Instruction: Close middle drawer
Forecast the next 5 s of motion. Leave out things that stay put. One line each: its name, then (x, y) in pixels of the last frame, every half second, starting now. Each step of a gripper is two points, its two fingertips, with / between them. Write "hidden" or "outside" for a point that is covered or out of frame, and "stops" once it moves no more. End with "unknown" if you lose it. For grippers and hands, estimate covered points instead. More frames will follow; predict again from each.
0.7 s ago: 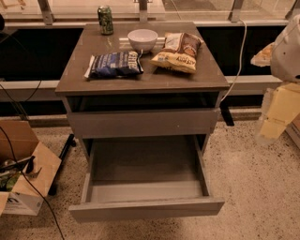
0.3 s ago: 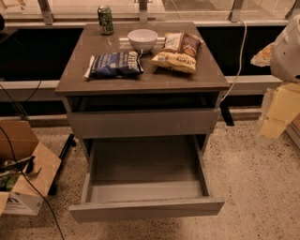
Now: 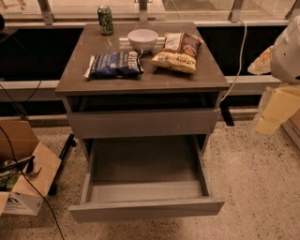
robot gripper: (248, 70)/(256, 136) (234, 104)/(238, 129) (225, 123)/(227, 133) (218, 133)/(220, 143) (210, 144)/(213, 153) (202, 163)/(205, 170) (199, 175)/(202, 180) (197, 183)/(199, 188) (191, 187)/(194, 193) (185, 196)/(188, 201) (181, 205)/(184, 210)

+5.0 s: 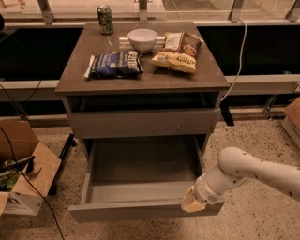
gray wooden drawer: (146, 178) (146, 174) (146, 171) (145, 169) (144, 164) (145, 157) (145, 154) (145, 152) (145, 150) stops
robot gripper: (181, 205)/(184, 210) (178, 204)/(180, 209) (175, 201)/(177, 206) (173, 199)/(176, 203) (171, 191)/(174, 196) (173, 182)/(175, 186) (173, 174)/(175, 178) (172, 167)/(174, 171) (171, 166)/(173, 170) (170, 166)/(172, 170) (170, 166)/(170, 171)

